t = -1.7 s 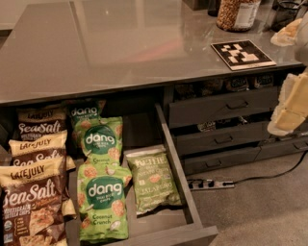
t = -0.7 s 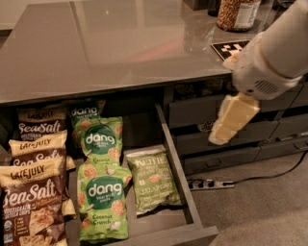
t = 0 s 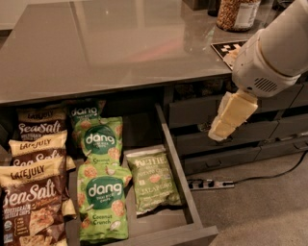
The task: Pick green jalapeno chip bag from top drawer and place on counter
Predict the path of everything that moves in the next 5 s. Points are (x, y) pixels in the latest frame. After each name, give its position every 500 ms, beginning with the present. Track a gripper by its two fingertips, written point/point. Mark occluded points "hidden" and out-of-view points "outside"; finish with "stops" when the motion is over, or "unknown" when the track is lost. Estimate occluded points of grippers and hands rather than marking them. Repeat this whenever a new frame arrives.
robot gripper: (215, 137)/(225, 59) (186, 150)/(205, 83) (158, 164)/(183, 107) (143, 176)/(172, 120) (129, 187)/(161, 133) (125, 198)/(154, 143) (130, 197)/(156, 145) (145, 196)/(169, 148) (148, 198)/(169, 150) (145, 201)/(163, 151) (141, 204)/(155, 151)

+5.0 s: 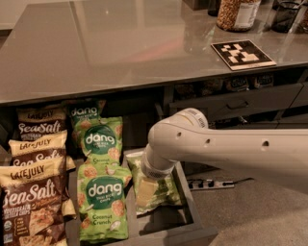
green jalapeno chip bag: (153, 180) (153, 180) (153, 180) (153, 180) (152, 188) (151, 194) stops
robot gripper: (141, 204)/(155, 151) (140, 207)/(153, 154) (141, 212)/(153, 157) (144, 214)/(153, 162) (148, 201)/(152, 171) (151, 190)/(153, 178) (152, 189)/(154, 177) (153, 188)/(154, 176) (152, 196)/(154, 173) (150, 207)/(154, 169) (148, 218)/(154, 164)

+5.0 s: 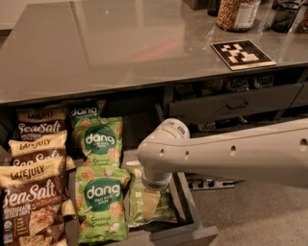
green jalapeno chip bag: (151, 194) (151, 195) (150, 196) (148, 196) (146, 195) (147, 192) (156, 184) (172, 177) (185, 172) (193, 168) (183, 170)
robot gripper: (148, 218)/(154, 164) (147, 222)/(154, 166) (148, 220)/(153, 170) (148, 214)/(152, 176) (148, 207)/(151, 184) (150, 200)/(152, 186) (158, 190)/(159, 180) (173, 182)/(174, 173) (186, 183)/(188, 170) (194, 184)/(198, 167) (183, 185)/(187, 168)

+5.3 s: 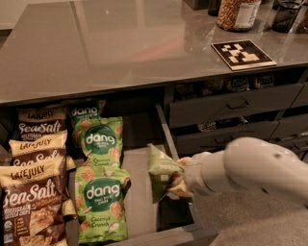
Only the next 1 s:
green jalapeno chip bag: (170, 173) (165, 171) (161, 169)
robot gripper: (169, 186)/(173, 171) (165, 183)/(169, 168) (160, 181)/(164, 165)

